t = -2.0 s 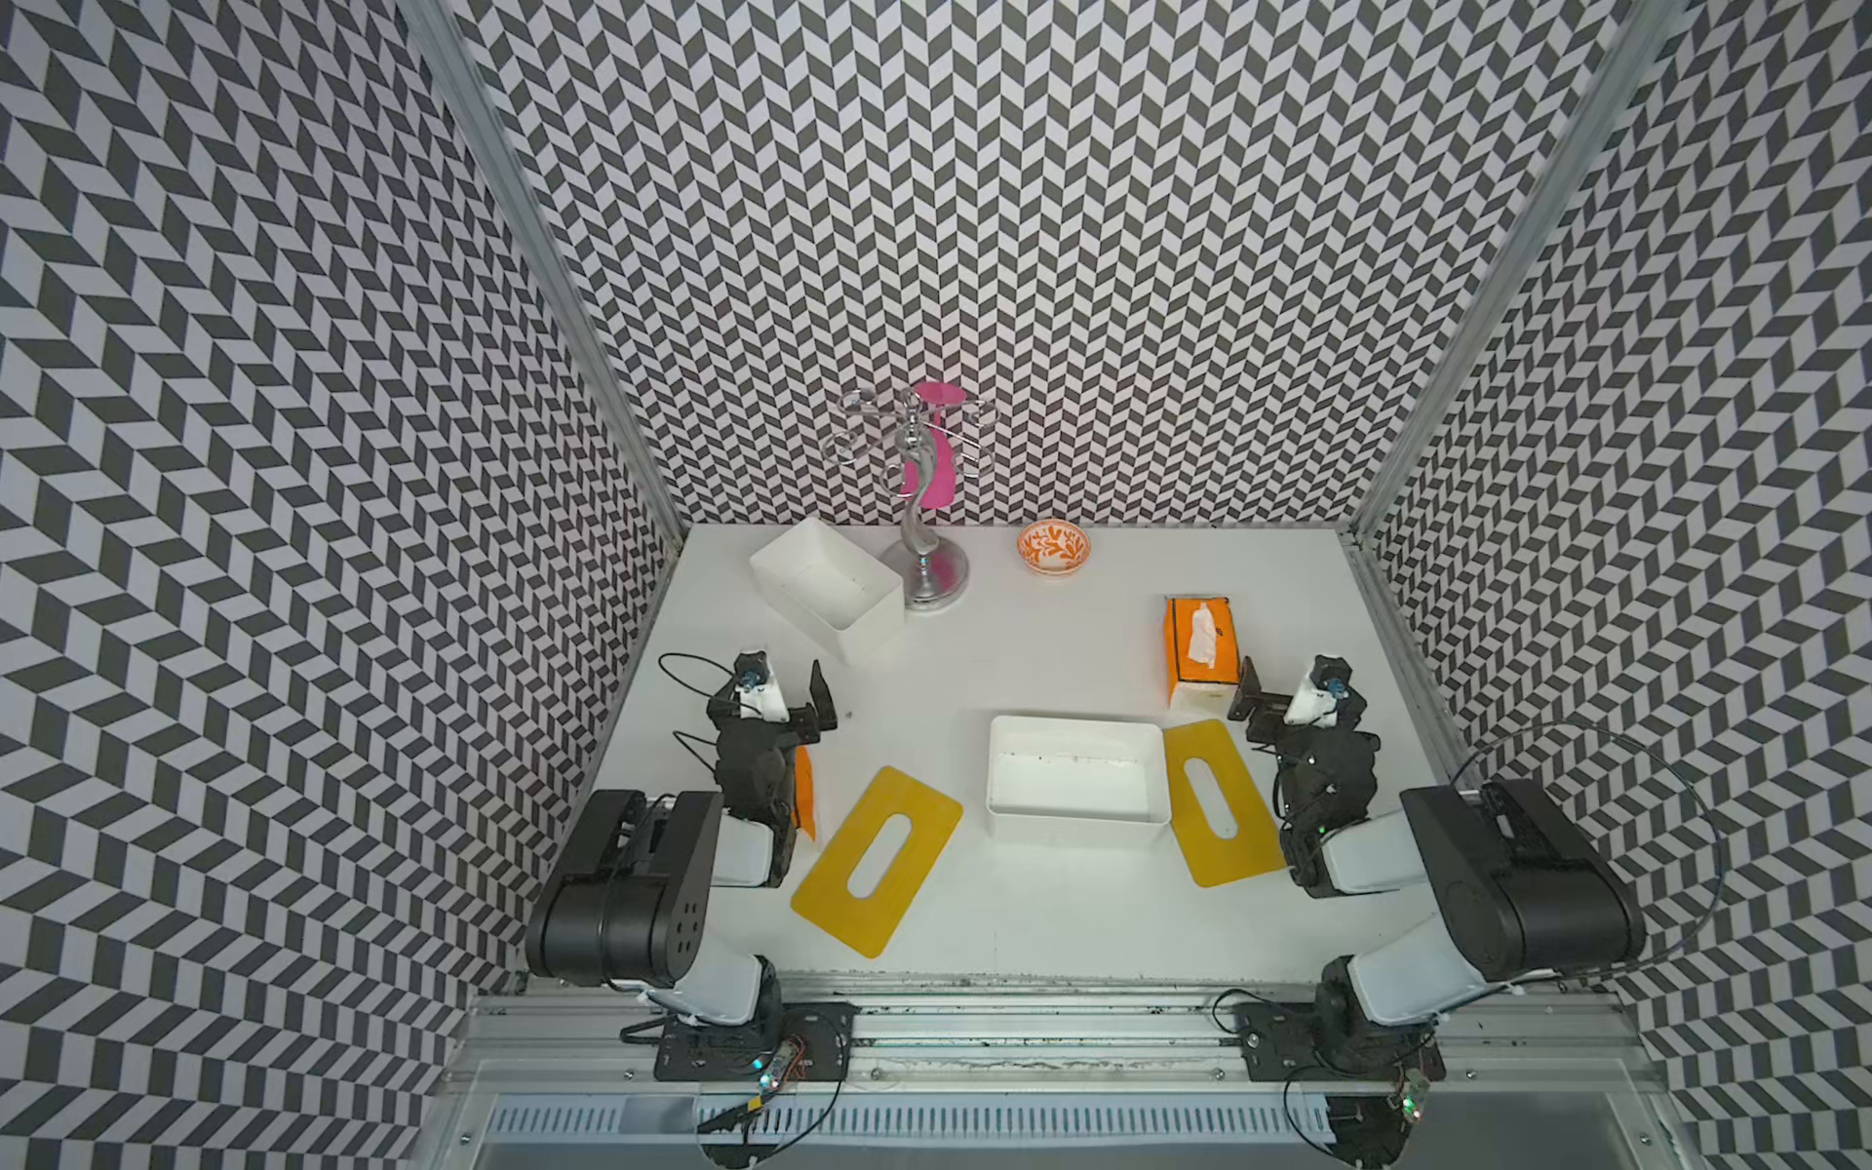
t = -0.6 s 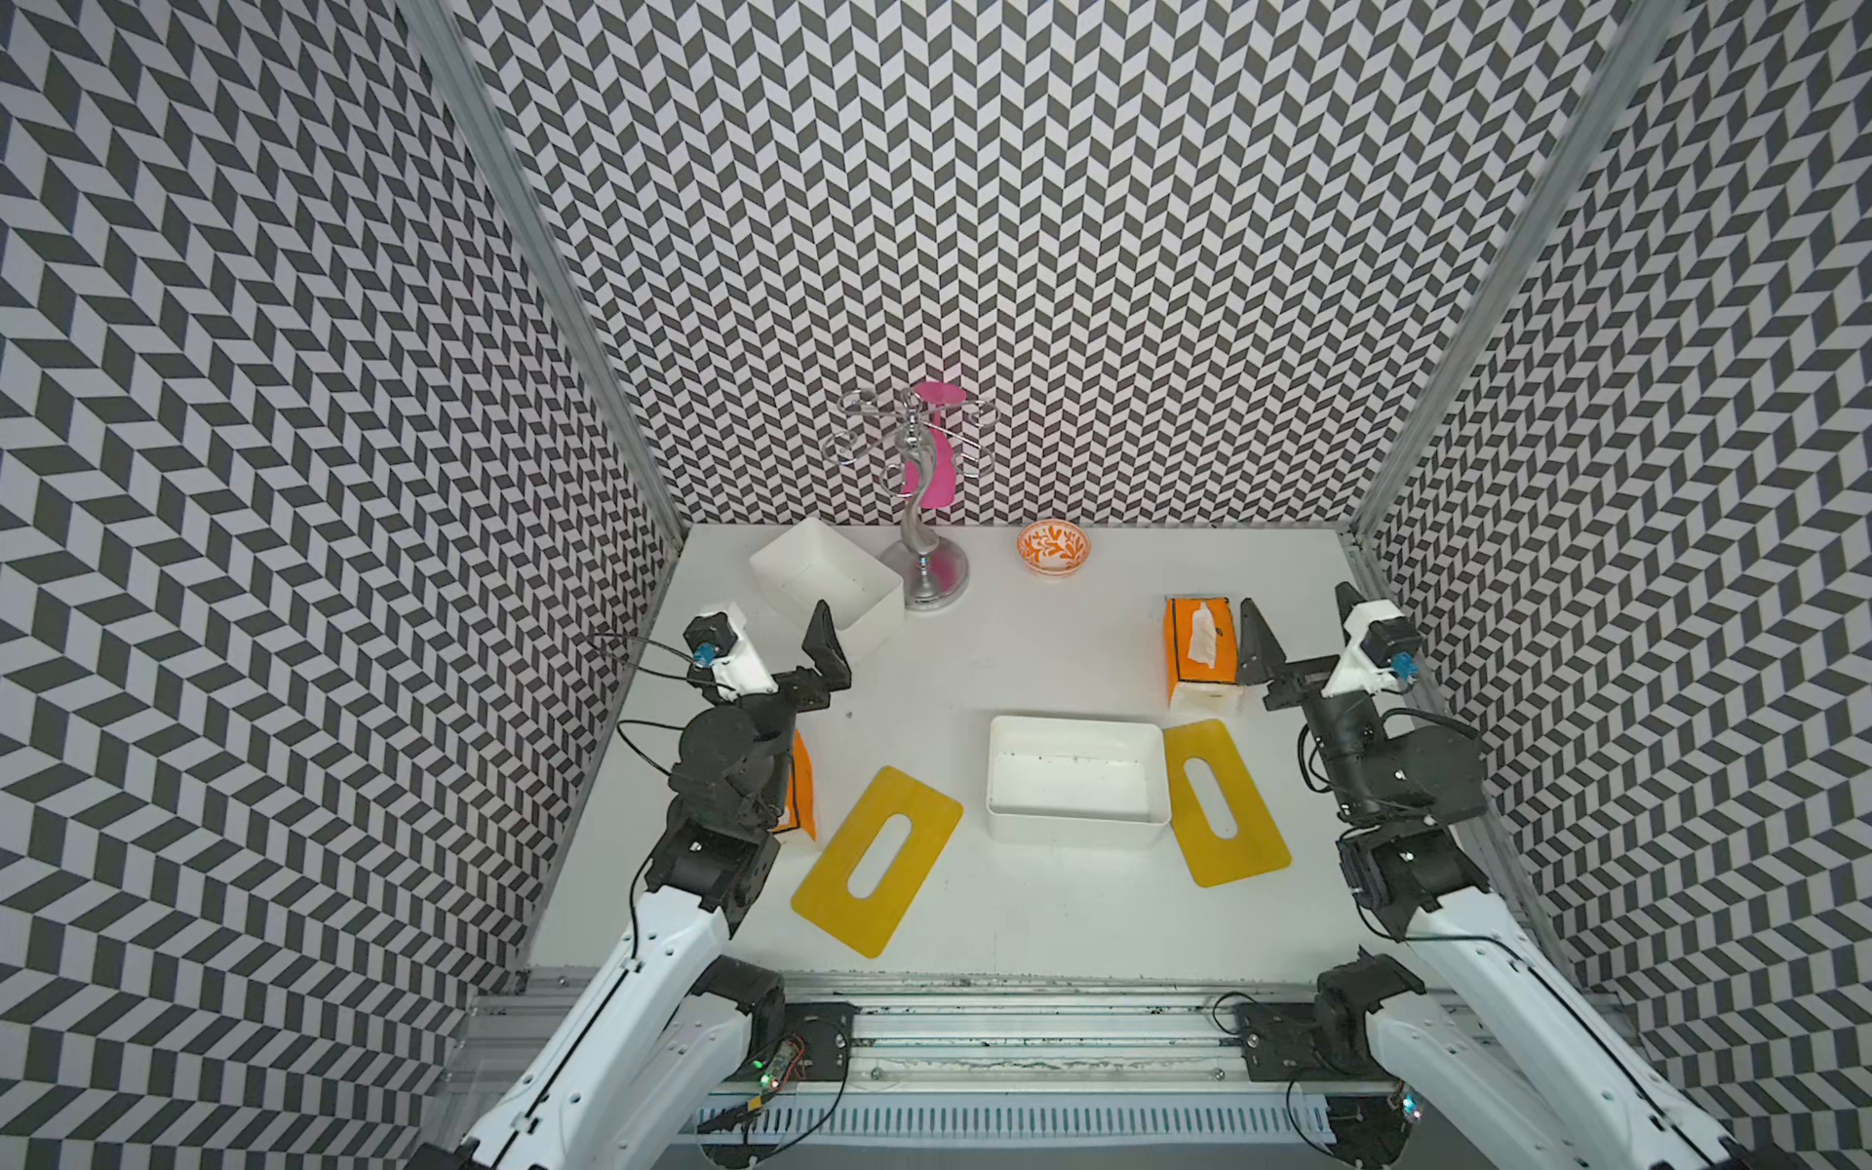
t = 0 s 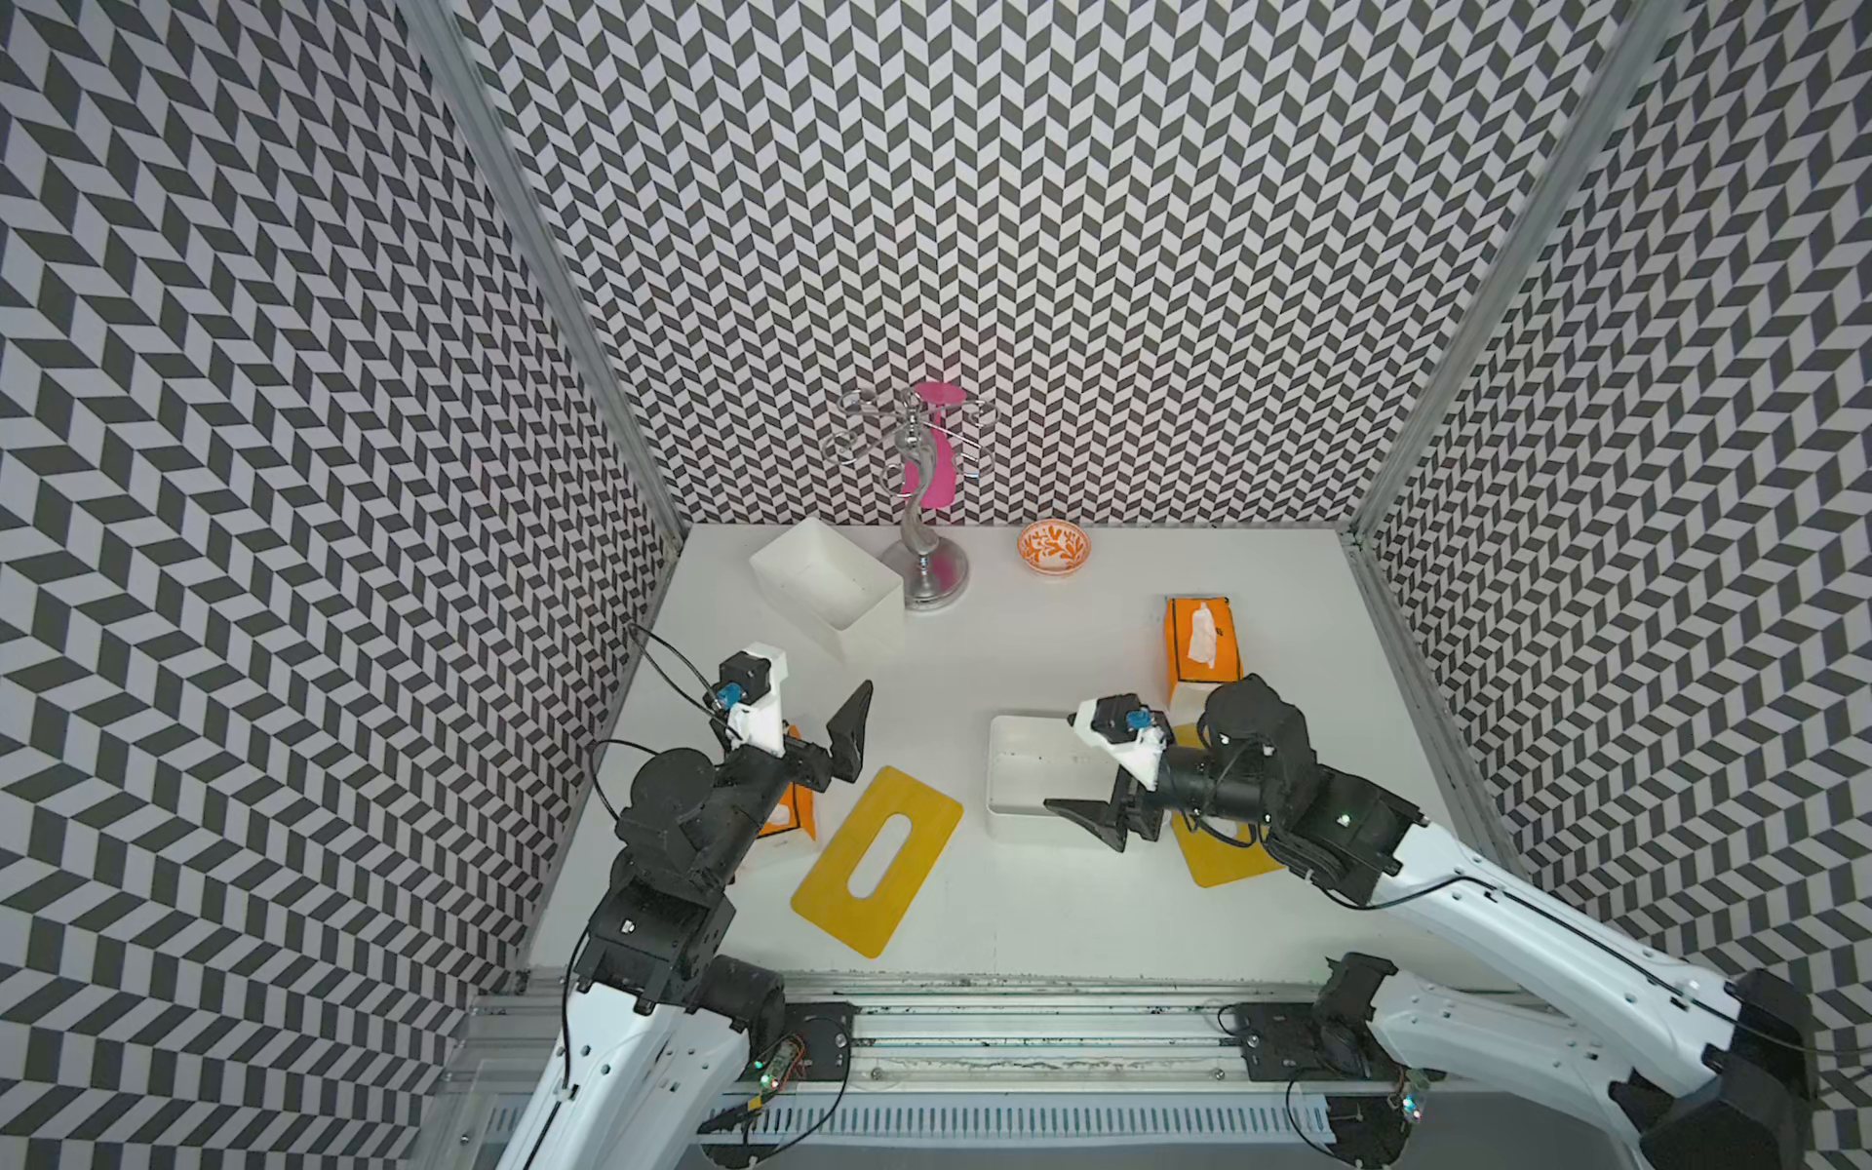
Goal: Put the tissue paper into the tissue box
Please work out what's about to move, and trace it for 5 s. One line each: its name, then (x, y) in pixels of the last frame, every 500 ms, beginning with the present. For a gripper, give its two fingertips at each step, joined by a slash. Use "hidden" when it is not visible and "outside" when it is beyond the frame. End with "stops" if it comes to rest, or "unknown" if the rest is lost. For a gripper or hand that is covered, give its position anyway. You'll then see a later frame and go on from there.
white rectangular tissue box: (1076, 778) (1076, 778) (1076, 778) (1076, 778) (1076, 778) (1059, 754) (1034, 717) (1014, 690) stops
robot's left gripper: (785, 657)/(869, 684) (790, 688)/(872, 718) (786, 701)/(867, 735) (797, 708)/(873, 738) (805, 707)/(878, 738) (806, 707)/(880, 740) (806, 707)/(880, 740) (806, 707)/(880, 740) (809, 707)/(882, 738) (841, 713)/(906, 729) (840, 709)/(907, 724)
robot's right gripper: (1047, 801)/(1070, 723) (1049, 831)/(1051, 779) (1067, 837)/(1068, 790) (1073, 832)/(1074, 805) (1073, 828)/(1073, 823) (1046, 793)/(1046, 790) (1014, 730)/(1014, 727) (1014, 722)/(1014, 717) (996, 740)/(990, 673) (1042, 823)/(1062, 725) (1098, 708)/(1163, 668)

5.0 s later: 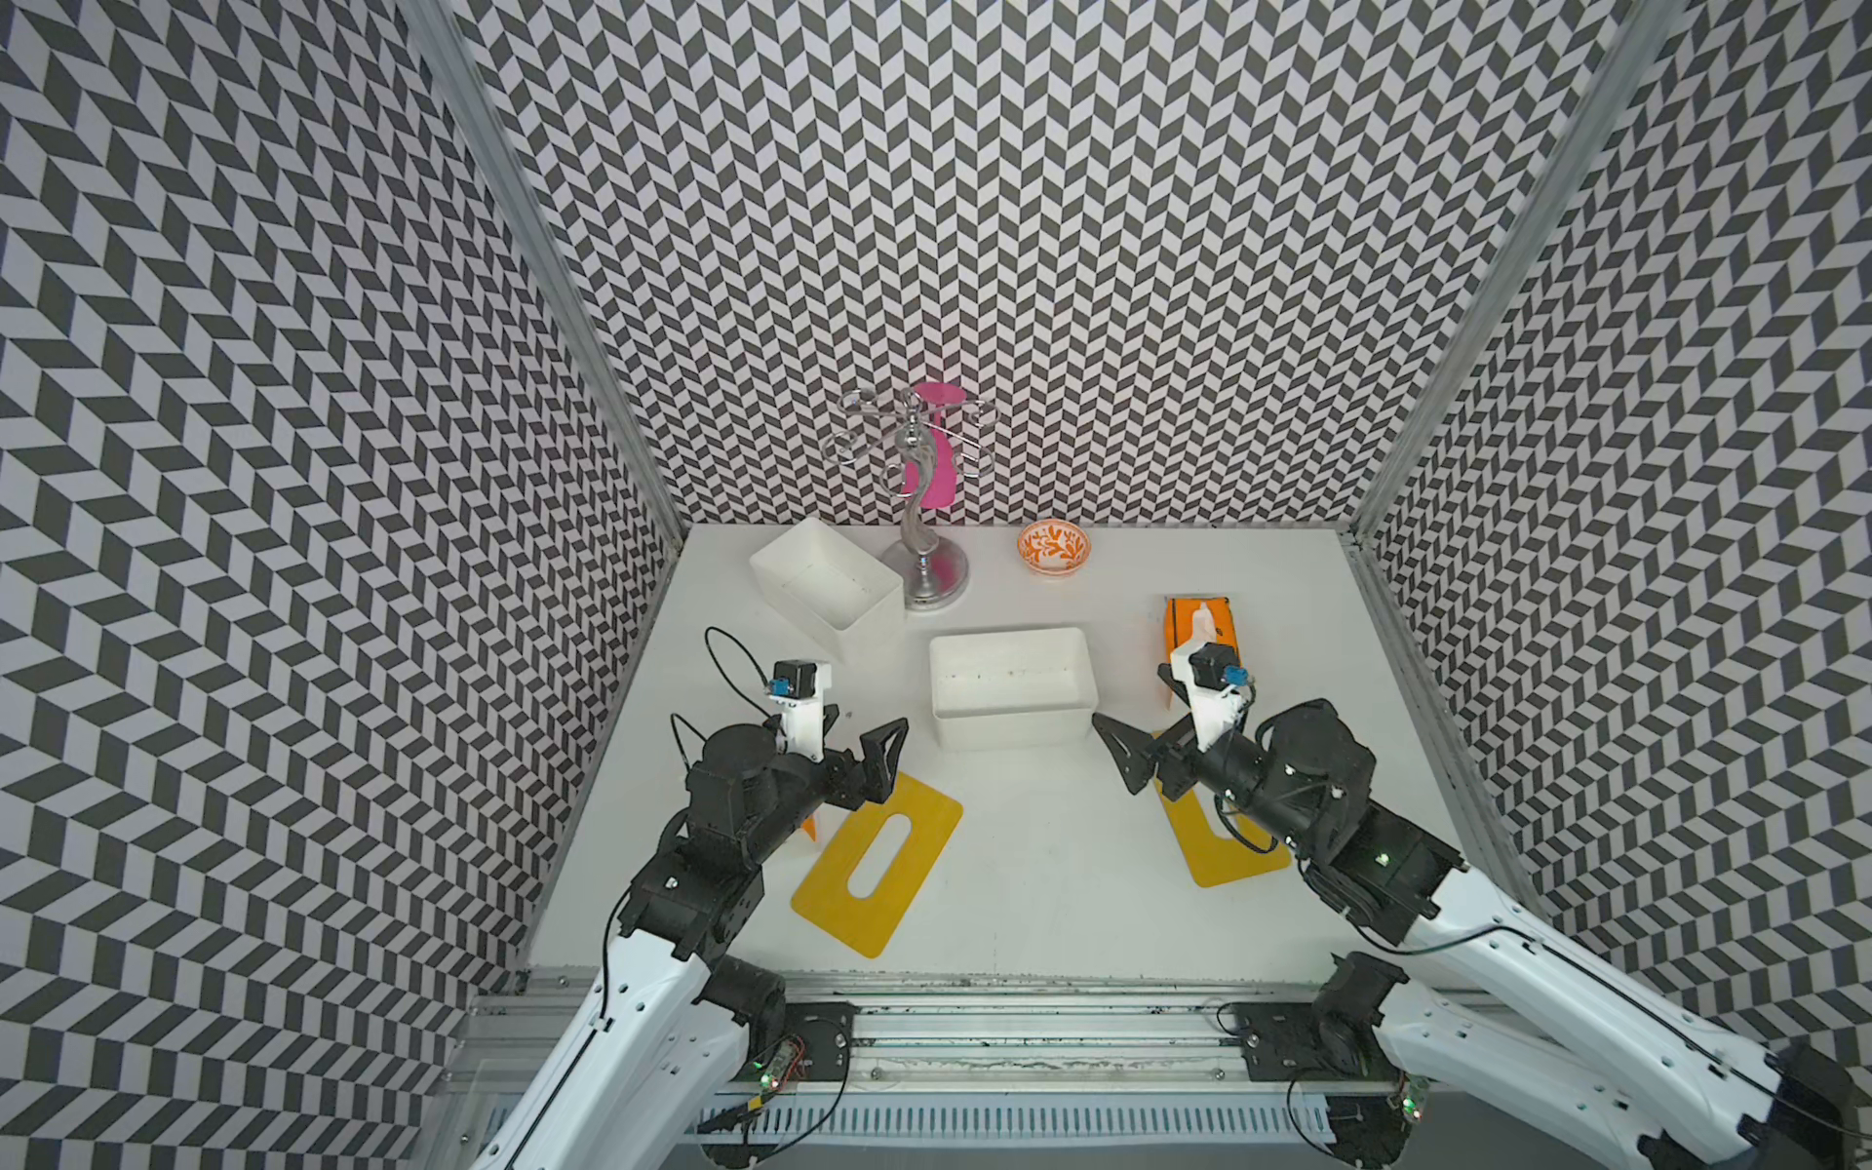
robot's left gripper: (840, 709)/(907, 724) (867, 723)/(927, 739) (901, 804)/(960, 803) (886, 852)/(947, 845) (894, 811)/(969, 810) (857, 731)/(940, 743) (815, 744)/(898, 753) stops
robot's right gripper: (1096, 715)/(1160, 670) (1097, 705)/(1158, 680) (1112, 730)/(1170, 700) (1114, 743)/(1169, 713) (1153, 687)/(1222, 682) (1173, 664)/(1244, 665) (1179, 681)/(1249, 682) (1173, 677)/(1242, 677) (1170, 664)/(1239, 666) stops

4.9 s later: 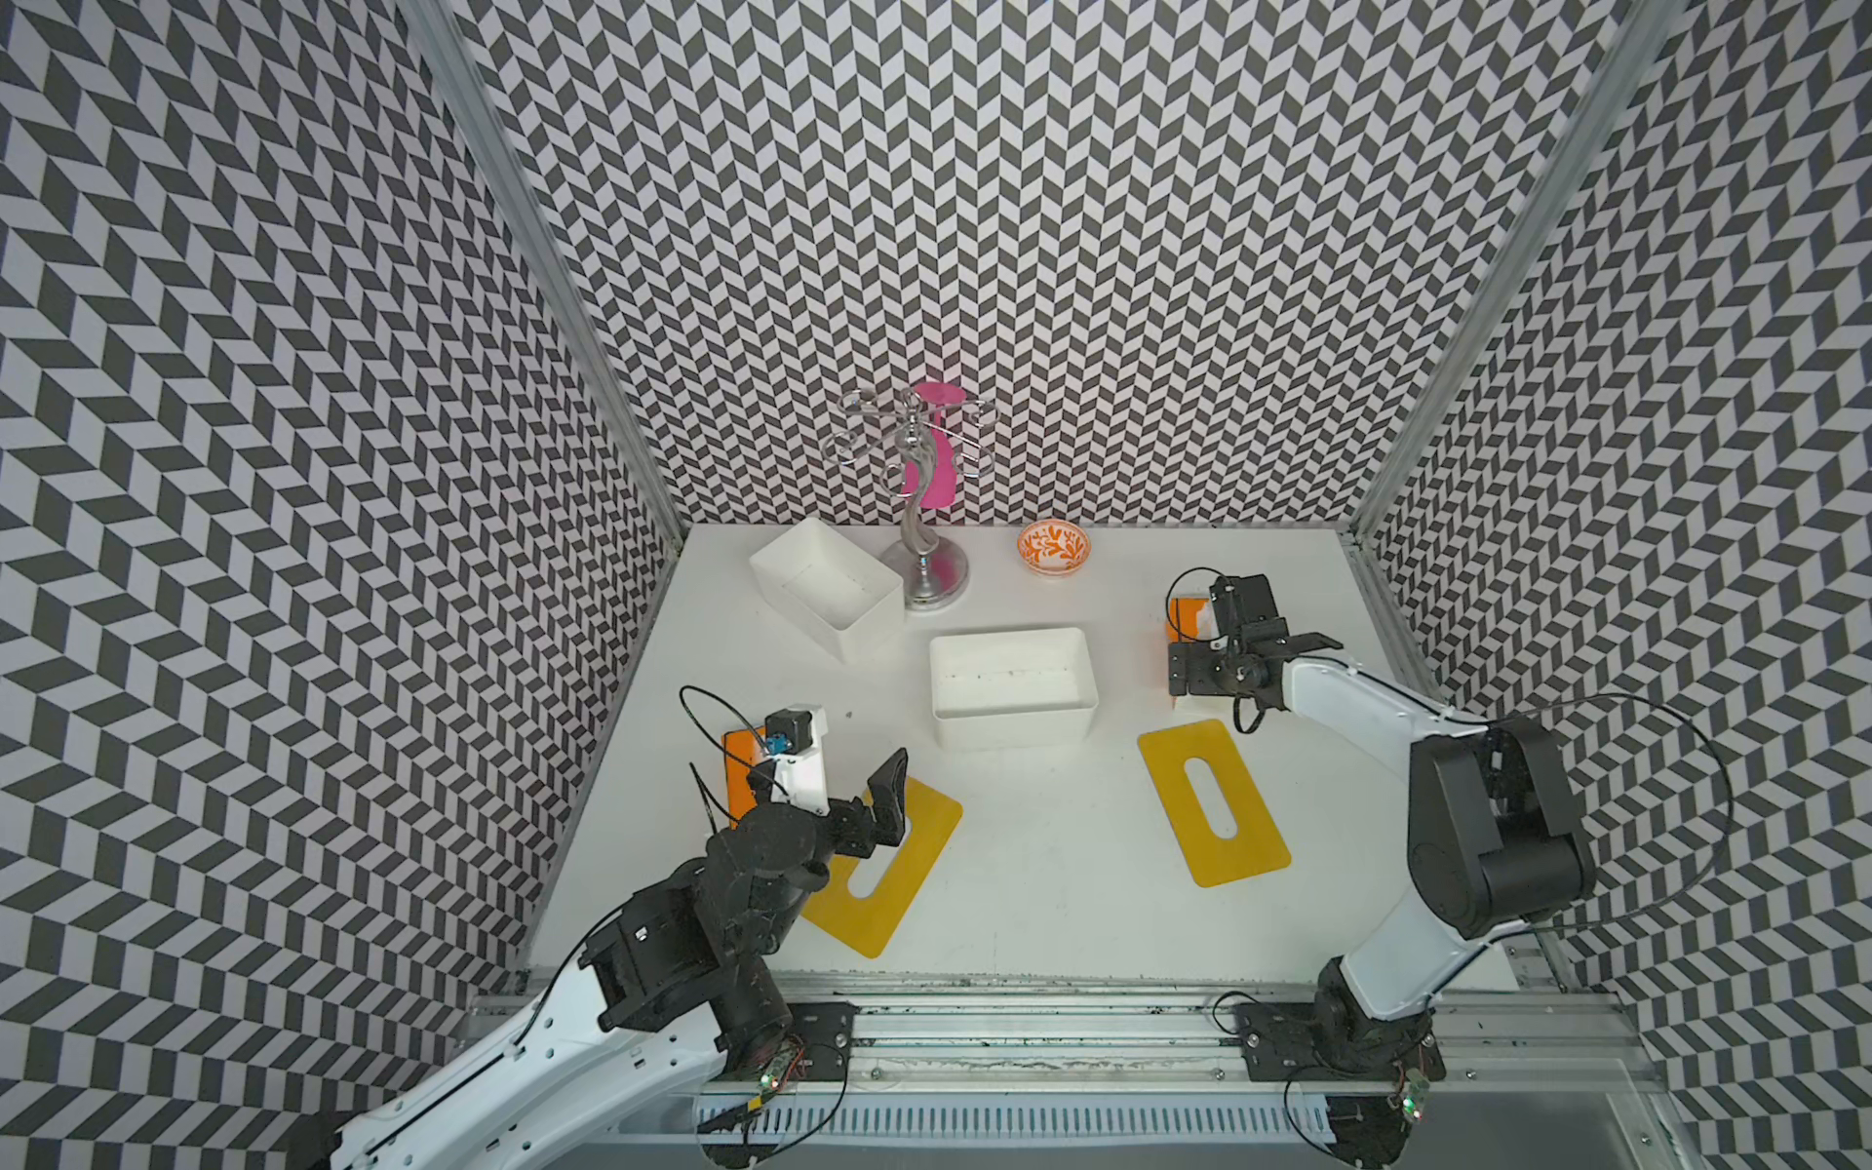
orange tissue pack: (1202, 649) (1202, 649) (1202, 649) (1202, 649) (1202, 648) (1202, 643) (1179, 611) (1052, 591) (988, 635) (999, 669) (1003, 679)
robot's right gripper: (1179, 668)/(1249, 670) (1181, 663)/(1253, 666) (1179, 670)/(1250, 673) (1175, 675)/(1245, 677) (1172, 692)/(1240, 692) (1174, 690)/(1233, 689) (1177, 657)/(1230, 654) (1031, 654)/(1064, 611) (1020, 684)/(1025, 629) (1042, 696)/(1042, 643) (1047, 710)/(1045, 651)

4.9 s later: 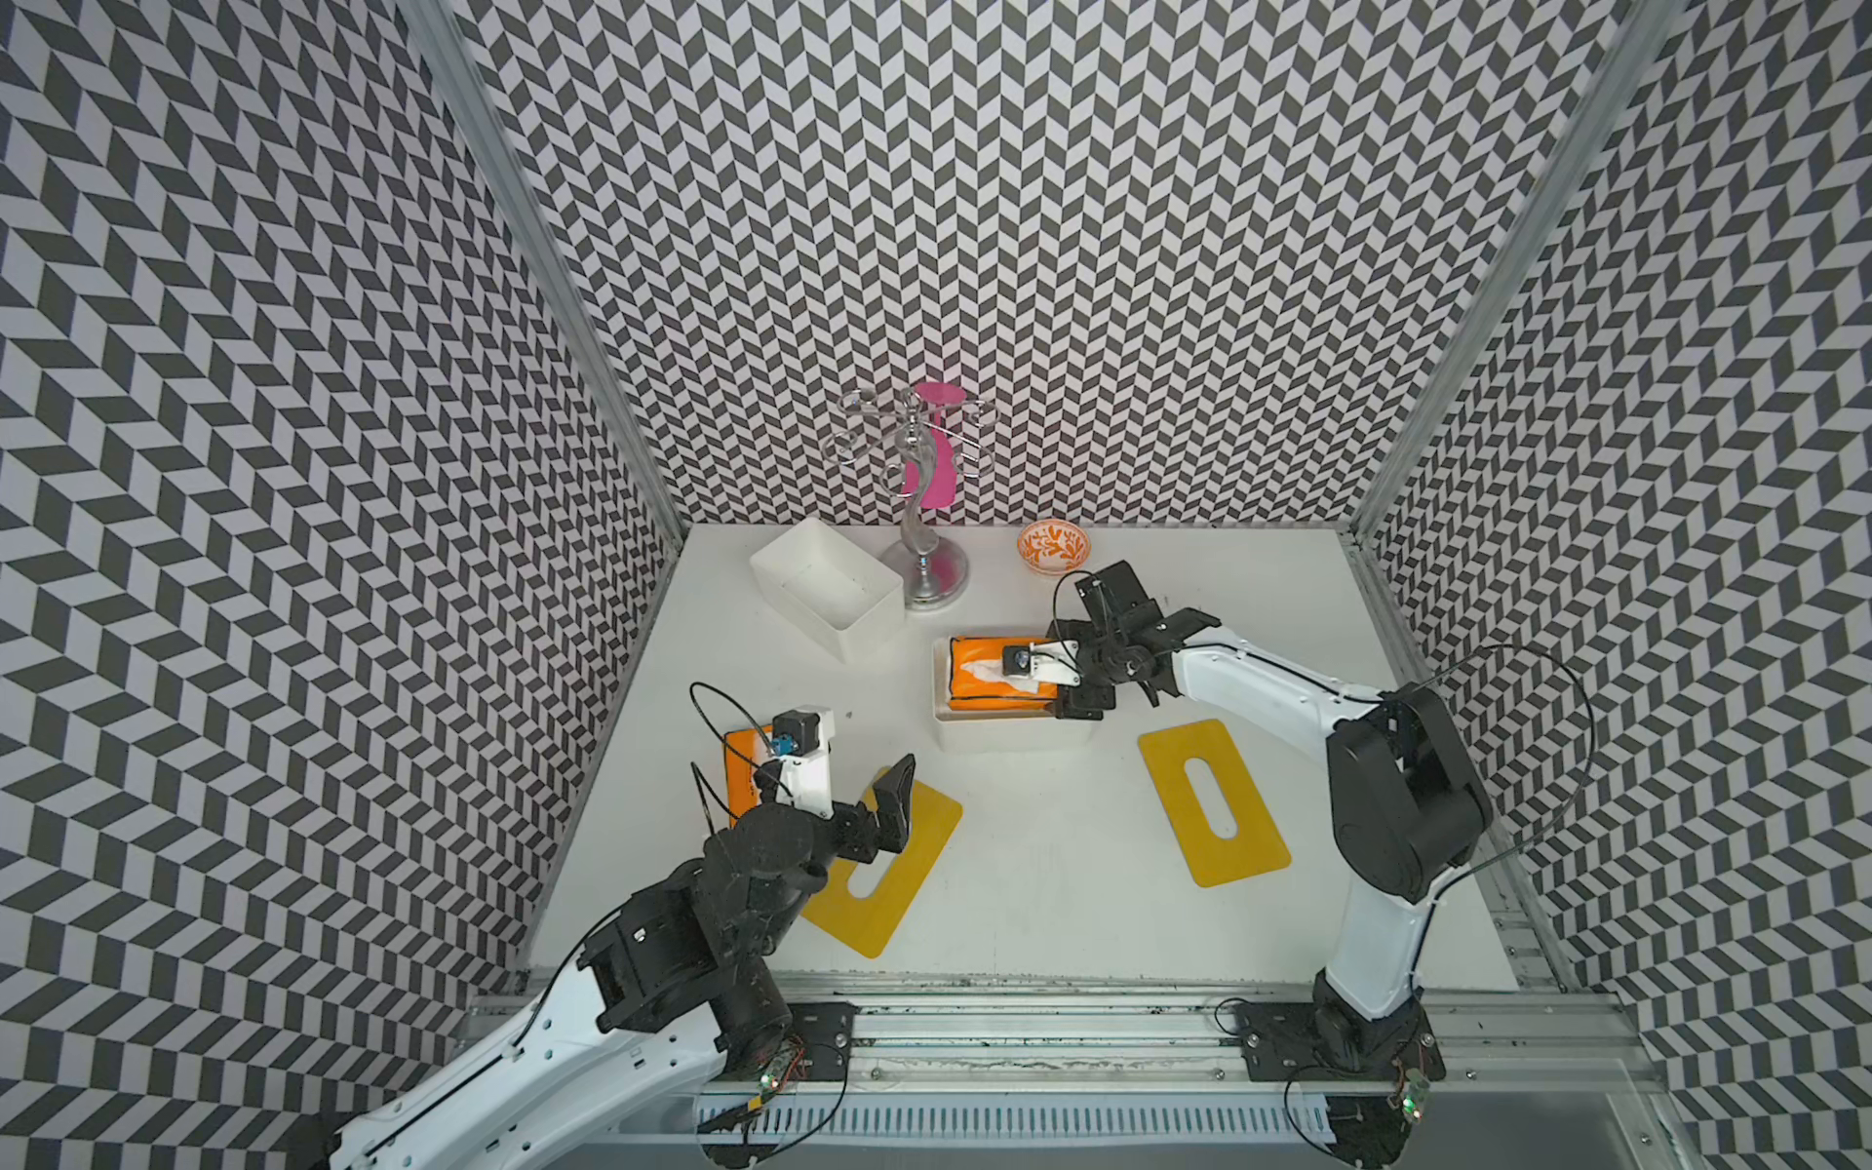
yellow slotted lid: (878, 857) (878, 857) (878, 857) (878, 857) (878, 858) (892, 860) (944, 860) (974, 860) stops
robot's left gripper: (830, 745)/(912, 759) (832, 745)/(914, 759) (837, 744)/(919, 761) (897, 782)/(972, 794) (887, 850)/(955, 848) (901, 844)/(956, 841) (984, 843)/(1039, 853) (965, 799)/(1040, 812) (838, 706)/(916, 700) (811, 716)/(893, 720) (790, 734)/(871, 734)
robot's right gripper: (1047, 706)/(1046, 649) (1040, 705)/(1040, 635) (1048, 662)/(1068, 579) (1076, 735)/(1121, 672) (1106, 761)/(1148, 712) (1107, 765)/(1149, 721) (1106, 775)/(1149, 733) (1098, 821)/(1126, 742) (1020, 927)/(1012, 831) (995, 918)/(985, 846) (995, 910)/(989, 853)

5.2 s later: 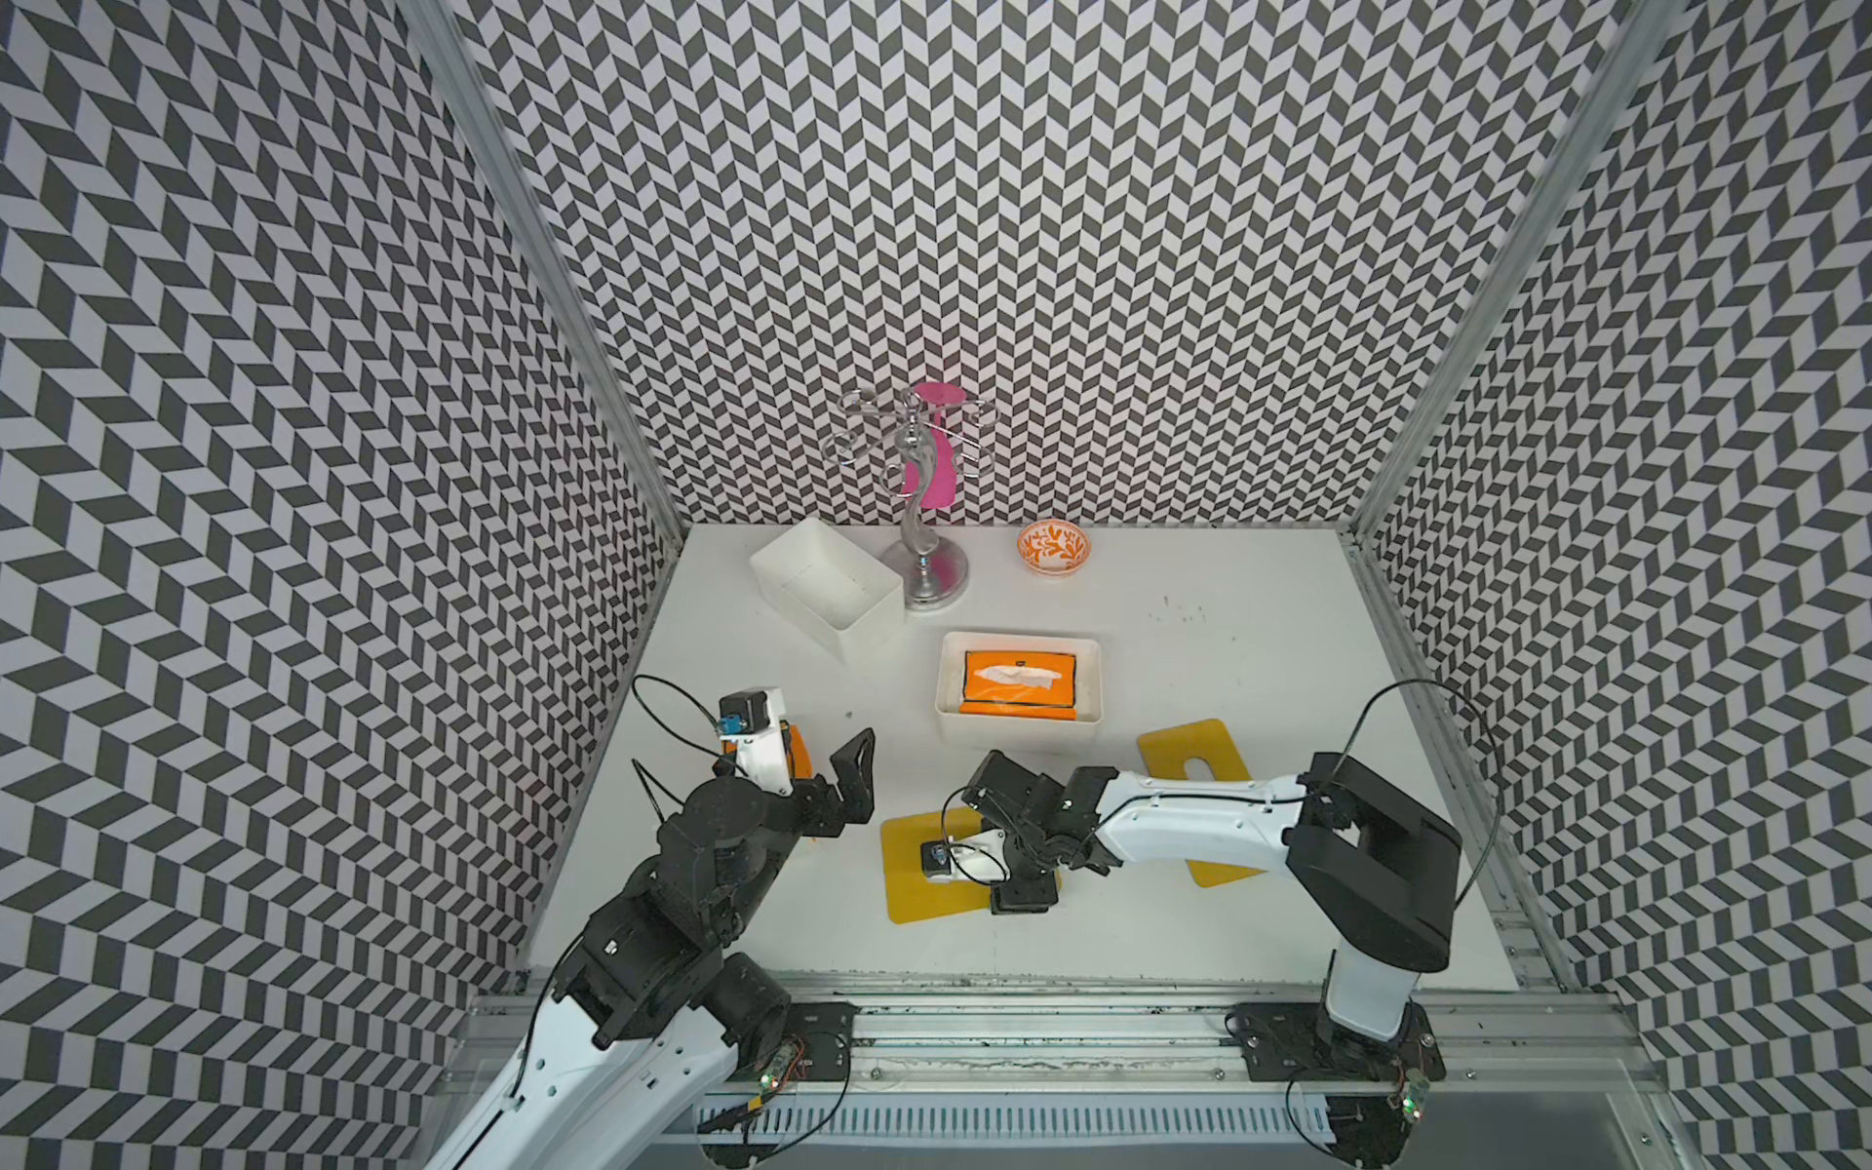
yellow slotted lid: (974, 860) (971, 857) (968, 854) (968, 851) (977, 857) (975, 838) (1001, 824) (1012, 813) (1012, 809) (1012, 804) (1009, 786)
robot's left gripper: (789, 734)/(870, 733) (786, 733)/(867, 732) (786, 733)/(868, 732) (786, 733)/(867, 732) (785, 733)/(866, 732) (784, 733)/(866, 732) (866, 746)/(938, 754) (910, 790)/(942, 785) (942, 799)/(952, 798) (948, 802)/(949, 801) (940, 764)/(942, 764)
robot's right gripper: (994, 908)/(987, 857) (989, 906)/(984, 861) (984, 906)/(980, 860) (983, 898)/(981, 862) (991, 904)/(988, 868) (987, 892)/(985, 853) (1018, 881)/(1018, 839) (1031, 876)/(1031, 833) (1029, 872)/(1031, 830) (1029, 868)/(1031, 826) (1021, 876)/(1038, 784)

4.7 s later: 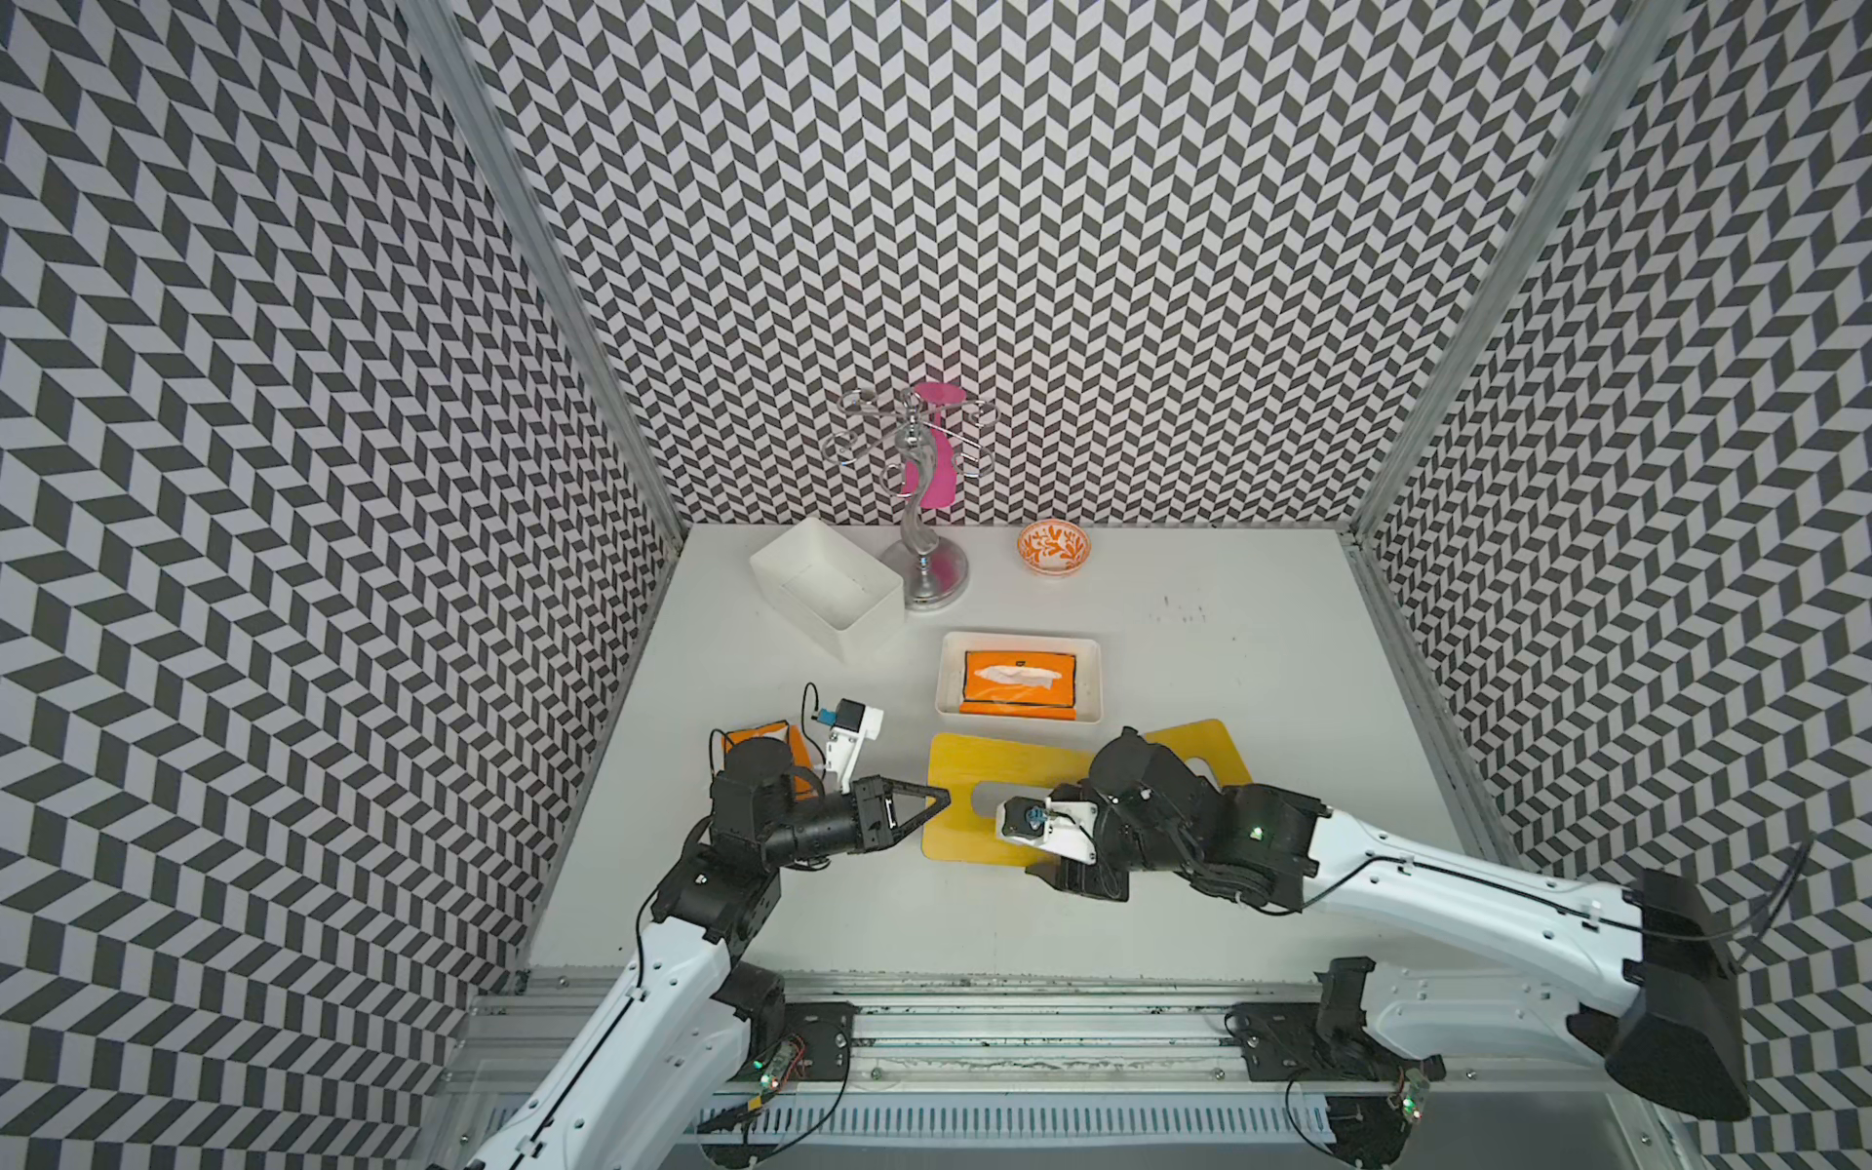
yellow slotted lid: (1012, 801) (1006, 773) (1001, 745) (998, 732) (1001, 740) (1003, 743) (1007, 743) (1013, 706) (1020, 669) stops
robot's left gripper: (947, 798)/(949, 798) (921, 729)/(923, 729) (918, 730)/(919, 730) (921, 731)/(921, 730) (922, 737)/(923, 737) (924, 741)/(924, 741) (927, 741)/(928, 741) (907, 668)/(927, 667) (896, 589)/(951, 588) (898, 613)/(959, 618) (902, 640)/(962, 646)
robot's right gripper: (1029, 872)/(1032, 819) (1054, 805)/(1080, 734) (1094, 723)/(1101, 710) (1101, 755)/(1097, 744) (1098, 751)/(1089, 751) (1088, 752)/(1081, 753) (1085, 750)/(1084, 750) (1094, 705)/(1092, 705) (1100, 639)/(1099, 641) (1085, 660)/(1086, 661) (1081, 664)/(1082, 666)

